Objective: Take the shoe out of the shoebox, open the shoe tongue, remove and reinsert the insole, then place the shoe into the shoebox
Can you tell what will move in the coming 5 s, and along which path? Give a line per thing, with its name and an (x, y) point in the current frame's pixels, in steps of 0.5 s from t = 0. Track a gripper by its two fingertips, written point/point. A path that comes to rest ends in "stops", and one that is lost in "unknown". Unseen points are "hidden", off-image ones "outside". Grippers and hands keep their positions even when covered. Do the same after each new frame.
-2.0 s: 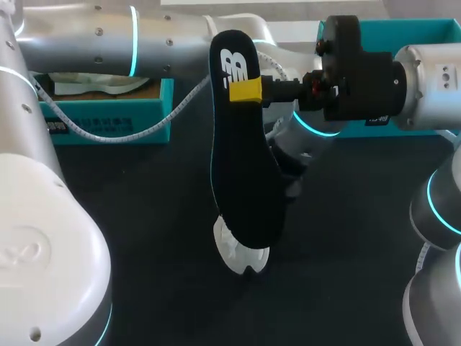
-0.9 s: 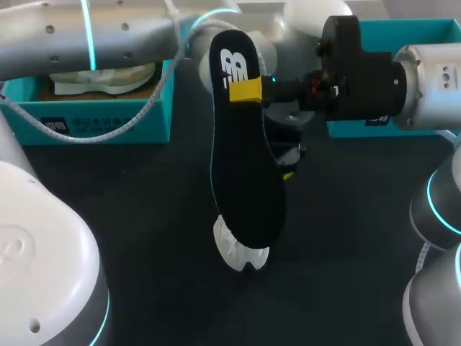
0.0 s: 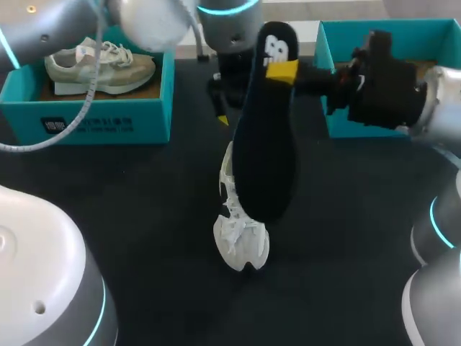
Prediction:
black and blue insole: (267, 126) (295, 115) (304, 108) (318, 90) (307, 86) (289, 86) (276, 86) (271, 84) (265, 83) (252, 79) (245, 76)
robot's left gripper: (269, 117)/(229, 125) (256, 102)/(217, 113) (262, 98)/(223, 113) (254, 71)/(223, 97) (250, 51)/(234, 88) (254, 56)/(251, 93) (268, 65)/(268, 95) (273, 79)/(273, 87) (268, 80)/(268, 83) (250, 73)/(250, 76) (247, 73)/(247, 76)
robot's right gripper: (265, 76)/(265, 77) (305, 66)/(304, 67) (317, 61)/(317, 62) (328, 46)/(327, 47) (308, 38)/(308, 39) (285, 45)/(285, 46) (269, 52)/(269, 53) (263, 53)/(263, 54) (263, 47)/(264, 59) (291, 49)/(285, 81) (303, 49)/(298, 82)

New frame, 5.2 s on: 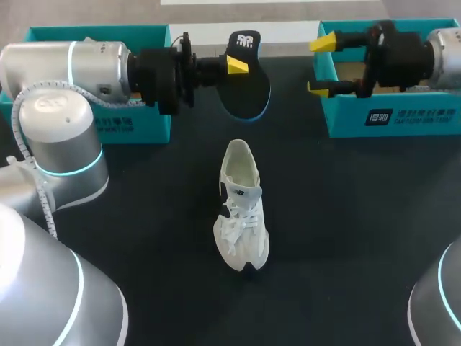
black and blue insole: (245, 76) (247, 79) (252, 83) (255, 87) (256, 83) (258, 77) (256, 75) (254, 83) (254, 94) (258, 103) (260, 109)
robot's left gripper: (247, 73)/(247, 76) (250, 75)/(250, 77) (255, 79)/(255, 82) (259, 85)/(259, 88) (255, 79)/(255, 82) (257, 76)/(256, 79) (260, 82)/(259, 83) (258, 82)/(257, 81) (256, 86)/(256, 85) (262, 94)/(262, 92) (263, 97)/(263, 95)
robot's right gripper: (310, 53)/(307, 88) (338, 53)/(334, 89) (337, 54)/(333, 89) (337, 54)/(333, 89) (337, 54)/(333, 89) (337, 54)/(333, 89) (337, 54)/(333, 89) (337, 54)/(333, 89) (337, 54)/(333, 89) (331, 57)/(332, 91) (309, 55)/(329, 85)

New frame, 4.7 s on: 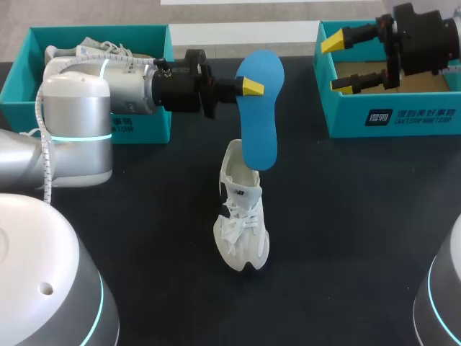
robot's right gripper: (321, 55)/(329, 88) (306, 57)/(333, 85) (295, 57)/(332, 76) (273, 57)/(318, 70) (267, 62)/(317, 67) (245, 70)/(295, 74) (239, 73)/(287, 77) (239, 73)/(287, 77) (258, 60)/(303, 73) (281, 76)/(319, 96) (292, 82)/(321, 108)

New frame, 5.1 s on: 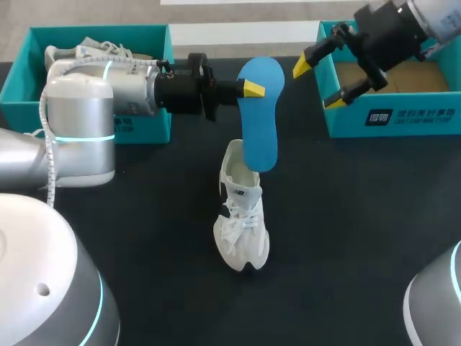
black and blue insole: (260, 112) (260, 112) (260, 112) (260, 112) (259, 111) (257, 102) (252, 90) (249, 83) (246, 76) (244, 80) (243, 88)
robot's left gripper: (263, 97)/(263, 95) (263, 97)/(263, 95) (263, 97)/(263, 95) (263, 97)/(263, 95) (263, 97)/(263, 95) (261, 95)/(261, 94) (251, 89)/(251, 89) (248, 82)/(248, 83) (248, 82)/(248, 85) (247, 87)/(247, 90) (246, 90)/(246, 92)
robot's right gripper: (295, 80)/(322, 107) (301, 80)/(321, 109) (306, 79)/(317, 106) (308, 86)/(312, 114) stops

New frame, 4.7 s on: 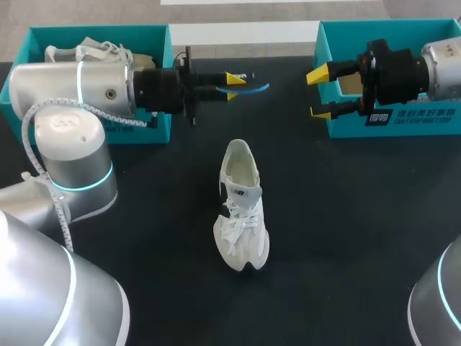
black and blue insole: (243, 84) (244, 90) (246, 94) (259, 92) (270, 89) (275, 88) (275, 88) (278, 82) (278, 73) (276, 66) (271, 65)
robot's left gripper: (244, 86)/(244, 89) (246, 95)/(246, 97) (248, 96)/(248, 98) (261, 94)/(261, 96) (272, 91)/(272, 93) (276, 89)/(276, 91) (277, 89)/(277, 92) (254, 73)/(253, 106) (221, 86)/(219, 128) (217, 92)/(208, 133) (213, 113)/(197, 148)
robot's right gripper: (307, 86)/(310, 114) (307, 86)/(310, 113) (306, 86)/(310, 114) (283, 93)/(286, 120) (274, 98)/(276, 115) (271, 102)/(272, 112) (269, 106)/(269, 107) (271, 101)/(271, 102) (270, 93)/(270, 94) (268, 91)/(268, 92) (264, 92)/(264, 92)

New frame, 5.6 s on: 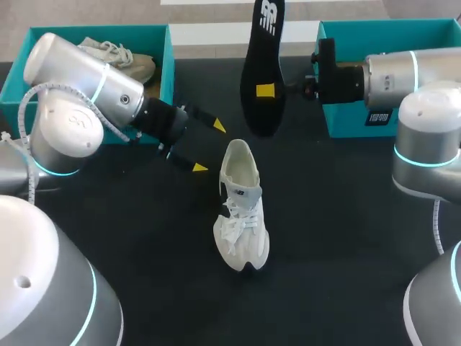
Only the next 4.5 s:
black and blue insole: (264, 63) (264, 68) (261, 71) (253, 71) (247, 85) (241, 98) (238, 107) (238, 117) (238, 119) (237, 128)
robot's left gripper: (221, 136)/(206, 169) (219, 145)/(204, 178) (217, 149)/(204, 182) stops
robot's right gripper: (256, 94)/(257, 94) (257, 98)/(257, 98) (255, 99)/(255, 99) (244, 102)/(244, 101) (243, 112)/(243, 111) (233, 127)/(233, 126) (233, 132)/(234, 132) (232, 144)/(232, 144) (233, 144)/(233, 144) (231, 153)/(231, 153)

